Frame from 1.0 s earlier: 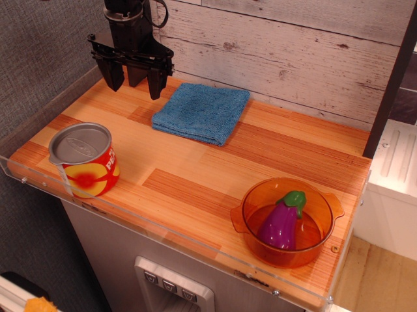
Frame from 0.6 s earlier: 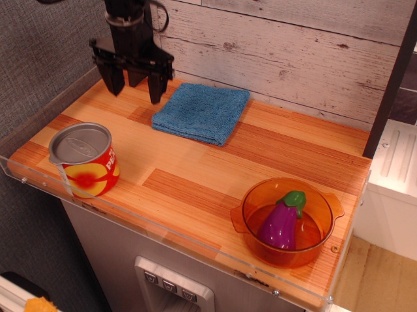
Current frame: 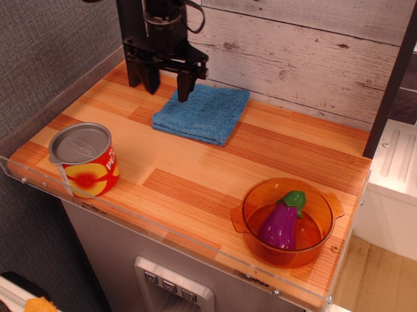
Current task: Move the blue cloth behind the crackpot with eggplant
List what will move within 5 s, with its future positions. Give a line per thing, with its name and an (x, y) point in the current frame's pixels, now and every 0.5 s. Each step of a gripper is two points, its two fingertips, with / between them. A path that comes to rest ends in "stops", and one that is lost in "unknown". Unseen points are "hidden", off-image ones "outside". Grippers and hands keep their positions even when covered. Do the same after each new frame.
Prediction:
blue folded cloth: (201, 113) (201, 113) (208, 115) (229, 126) (251, 136) (277, 140) (292, 145) (297, 151) stops
black robot gripper: (152, 93)/(182, 101) (181, 110)/(191, 113) (197, 118)/(203, 120) (218, 128)/(223, 130) (238, 138)/(244, 140) (263, 141)/(269, 142) (278, 145)/(285, 147) (281, 150)/(291, 153) (272, 138)/(302, 144) (245, 100)/(291, 109) (190, 81)/(235, 91)

